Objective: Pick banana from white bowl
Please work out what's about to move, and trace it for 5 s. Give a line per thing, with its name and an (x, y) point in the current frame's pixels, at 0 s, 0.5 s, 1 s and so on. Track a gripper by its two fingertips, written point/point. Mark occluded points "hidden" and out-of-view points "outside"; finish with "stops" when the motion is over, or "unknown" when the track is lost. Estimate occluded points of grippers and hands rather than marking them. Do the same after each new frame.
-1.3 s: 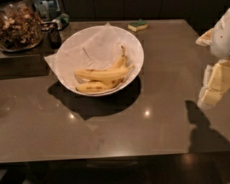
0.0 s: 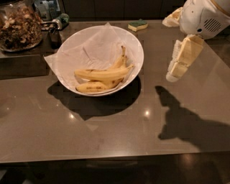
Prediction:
robot gripper: (170, 79)/(164, 23) (162, 77)/(155, 23) (141, 74)/(135, 20) (132, 73)/(126, 23) (123, 72)/(117, 26) (115, 72)/(109, 30) (112, 79)/(107, 40) (112, 85)/(109, 48) (109, 85)/(107, 54) (107, 79)/(106, 63) (106, 77)/(105, 65)

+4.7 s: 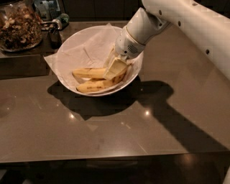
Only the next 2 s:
yellow banana: (101, 73) (101, 72) (103, 72) (105, 66) (110, 65)
robot gripper: (106, 77)/(105, 66) (107, 77)/(105, 65) (109, 75)/(106, 63) (115, 70)/(110, 55) (123, 72)/(116, 54)

